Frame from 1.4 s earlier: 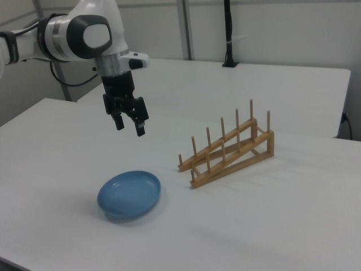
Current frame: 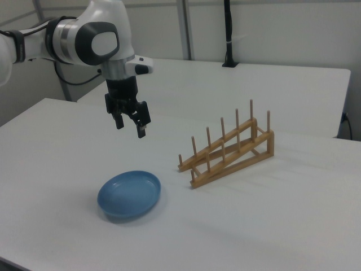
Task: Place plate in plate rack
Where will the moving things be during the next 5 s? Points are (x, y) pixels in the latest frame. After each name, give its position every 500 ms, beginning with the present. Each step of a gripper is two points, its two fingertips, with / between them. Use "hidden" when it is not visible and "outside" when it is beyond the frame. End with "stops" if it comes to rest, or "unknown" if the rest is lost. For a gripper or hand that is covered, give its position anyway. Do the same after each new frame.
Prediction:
blue plate: (129, 195) (129, 195) (129, 195) (129, 195) (127, 195) (125, 194) (125, 188) (133, 168) (141, 148) (170, 118) (205, 88)
gripper: (142, 137)/(122, 129) (143, 136)/(123, 127) (149, 145)/(126, 137) (163, 175)/(139, 169) (160, 195)/(145, 191) (157, 196)/(149, 194) (155, 195)/(152, 195) (157, 187)/(155, 187) (165, 152)/(164, 152) (202, 104)/(200, 105) (229, 82)/(227, 82)

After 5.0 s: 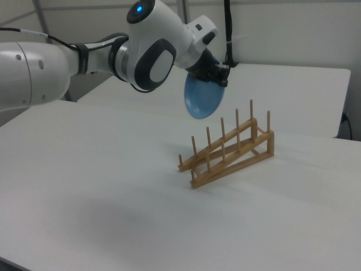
blue plate: (204, 88) (218, 90) (232, 93) (243, 96) (242, 105) (241, 113) (240, 119) stops
gripper: (227, 83)/(225, 84) (248, 86)/(247, 86) (260, 90)/(259, 90) (262, 97)/(261, 97) (262, 103)/(260, 103) (260, 116)/(259, 116) (266, 119)/(252, 121) (262, 121)/(236, 120) (217, 133)/(194, 123) (150, 144)/(132, 134) (135, 135)/(117, 127)

